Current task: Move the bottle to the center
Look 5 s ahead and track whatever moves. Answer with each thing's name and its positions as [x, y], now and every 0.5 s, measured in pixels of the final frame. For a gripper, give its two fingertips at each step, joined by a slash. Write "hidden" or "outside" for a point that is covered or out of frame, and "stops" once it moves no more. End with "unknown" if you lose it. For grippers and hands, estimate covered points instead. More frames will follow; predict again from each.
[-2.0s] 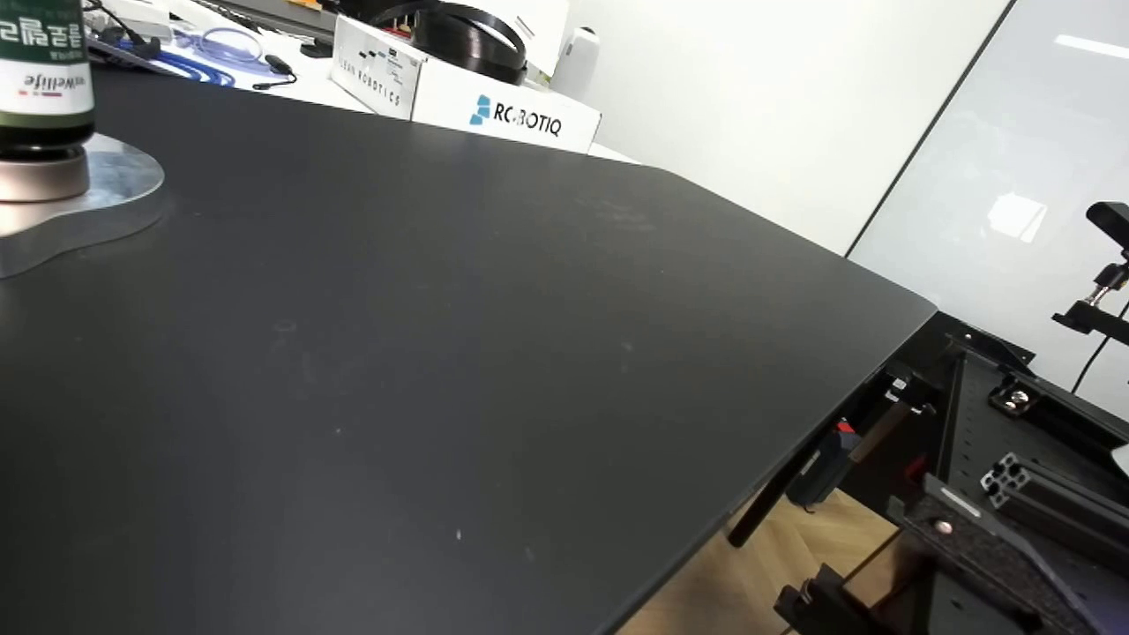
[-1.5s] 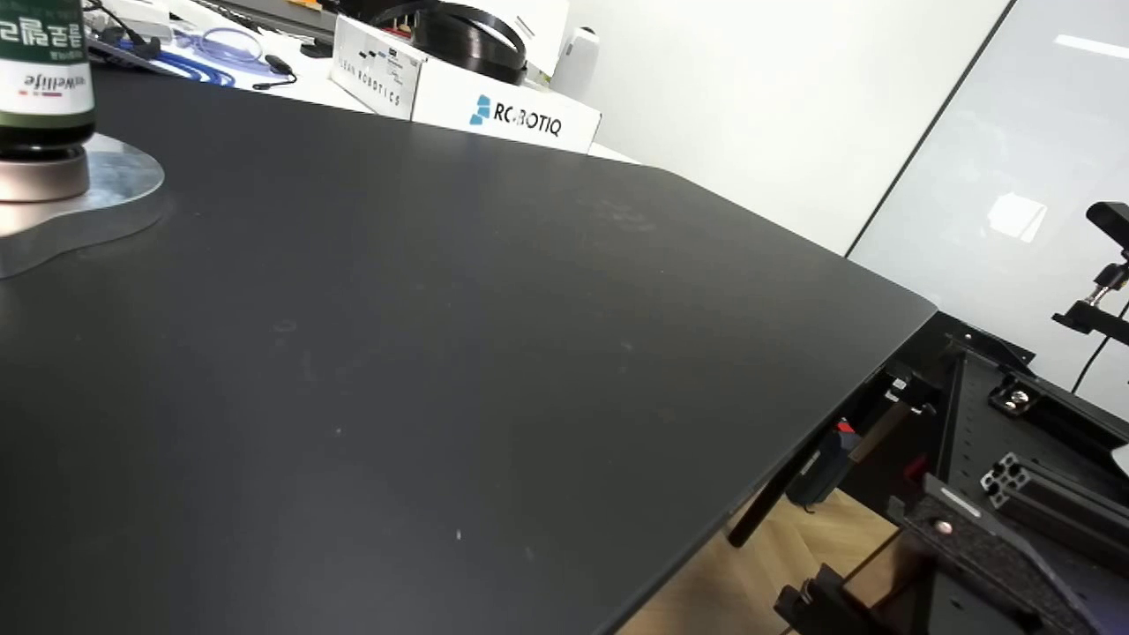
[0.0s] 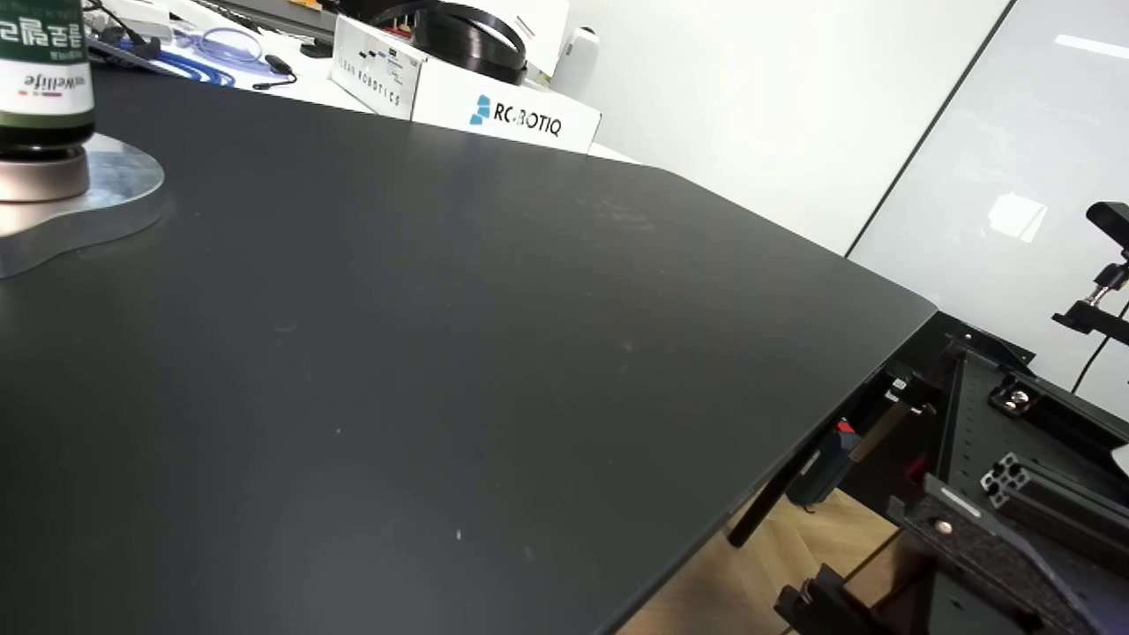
green bottle with rose-gold cap: [37, 85] [37, 85] [37, 85] [37, 85] [37, 85] [37, 85] [37, 85] [37, 85] [37, 85] [34, 85] [25, 60]

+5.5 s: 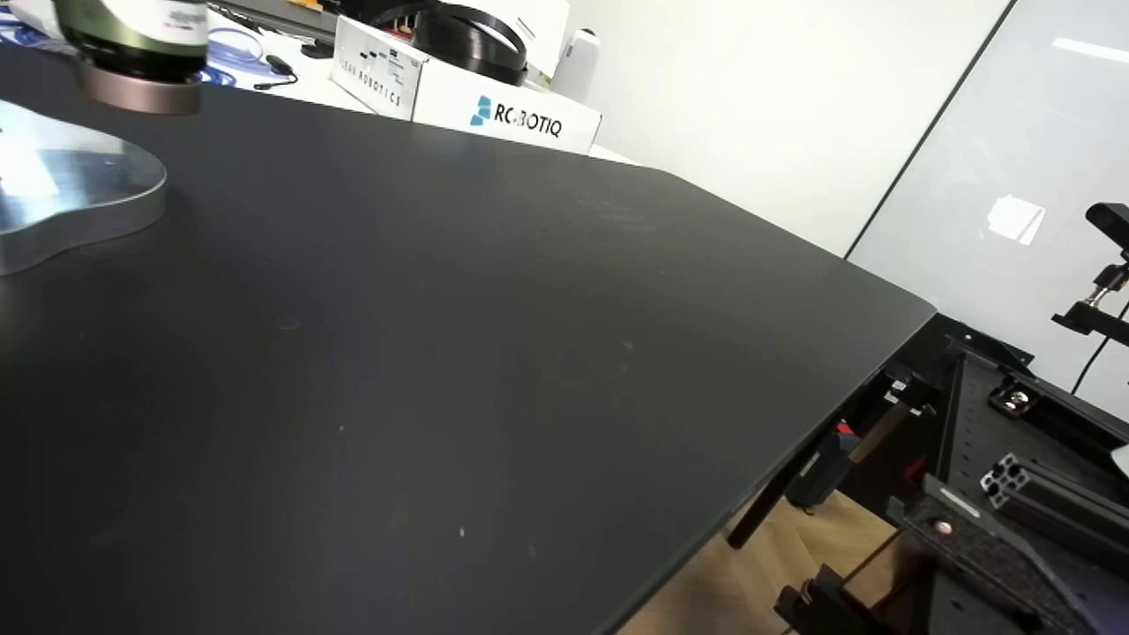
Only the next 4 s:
green bottle with rose-gold cap: [134, 21] [307, 38] [416, 67] [492, 102] [568, 136] [625, 179] [650, 204] [660, 215] [661, 217]
black two-finger gripper: outside [358, 0]/[370, 12] [409, 21]/[427, 37] [485, 52]/[513, 74] [561, 84]/[599, 111] [621, 128]/[663, 159] [646, 151]/[689, 184] [650, 151]/[706, 182] [666, 104]/[733, 131]

